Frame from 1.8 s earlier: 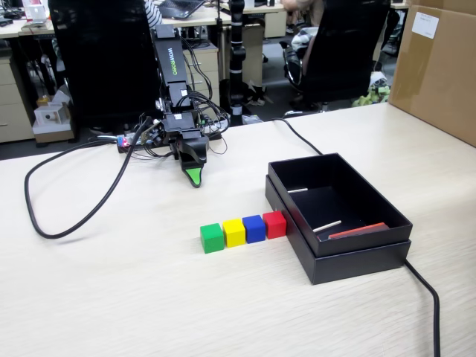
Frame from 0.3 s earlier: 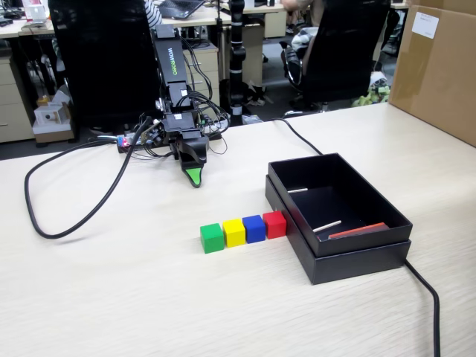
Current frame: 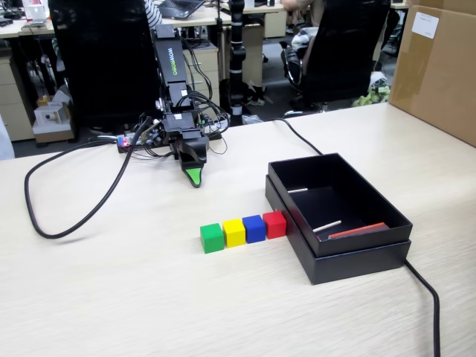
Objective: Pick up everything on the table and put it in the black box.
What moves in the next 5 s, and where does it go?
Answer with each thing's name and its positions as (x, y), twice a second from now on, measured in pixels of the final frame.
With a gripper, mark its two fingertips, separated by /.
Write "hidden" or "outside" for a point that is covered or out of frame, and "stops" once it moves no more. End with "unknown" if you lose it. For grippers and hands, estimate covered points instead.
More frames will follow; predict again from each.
green cube: (212, 238) (212, 238) (212, 238) (212, 238) (211, 238) (210, 237) (209, 236) (264, 204) (318, 178) (319, 200) (321, 203)
black robot gripper: (197, 187)/(197, 185) (194, 183)/(199, 174) (197, 191)/(202, 190) (203, 215)/(210, 228) (206, 229)/(212, 245) (205, 233)/(209, 249) (204, 237)/(206, 252) (257, 208)/(267, 219) (311, 183)/(328, 190) (308, 195)/(327, 201) (289, 171)/(313, 171)

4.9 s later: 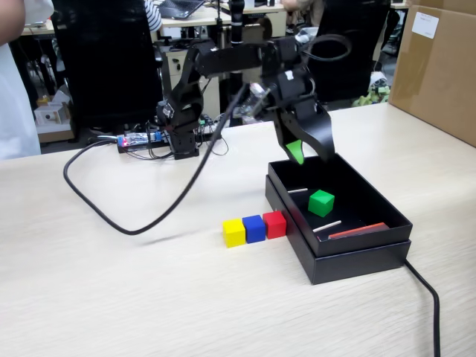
yellow cube: (234, 233) (234, 233) (234, 232) (246, 209) (286, 180) (314, 193) (309, 209) stops
black robot gripper: (301, 164)/(328, 161) (239, 200)/(251, 211) (227, 222)/(233, 237) (238, 214)/(245, 226) (276, 187)/(289, 194) (305, 195)/(322, 206) (300, 210)/(316, 222) (269, 206)/(283, 221) (238, 203)/(250, 219) (238, 216)/(252, 235) (242, 224)/(251, 240)

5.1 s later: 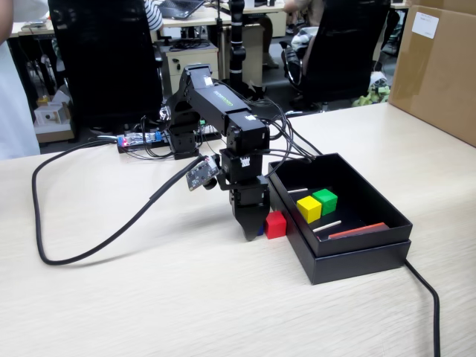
blue cube: (252, 224) (277, 150) (305, 169) (322, 184) (323, 188) (324, 188) stops
red cube: (274, 225) (274, 225) (274, 225) (274, 225) (274, 225) (274, 225) (274, 225) (274, 225) (283, 184) (301, 156) (309, 182)
black robot gripper: (242, 225)/(251, 240) (266, 160)/(280, 162) (295, 175)/(312, 181) (311, 184)/(335, 191) (284, 174)/(310, 178) (250, 171)/(268, 177) (256, 199)/(273, 213) (262, 224)/(275, 243) (271, 189)/(285, 199) (290, 165)/(304, 170) (300, 185)/(315, 196)

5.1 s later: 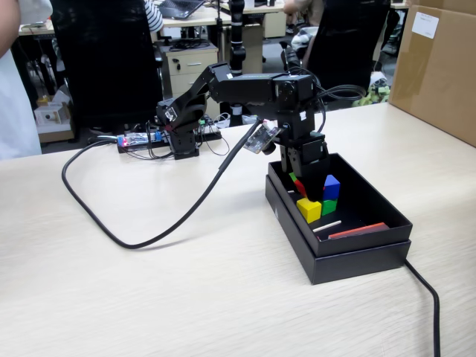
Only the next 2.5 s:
black robot gripper: (300, 189)/(315, 201) (298, 198)/(322, 211) (256, 186)/(272, 189) (214, 175)/(222, 167) (198, 180)/(200, 174) (193, 188)/(193, 186)

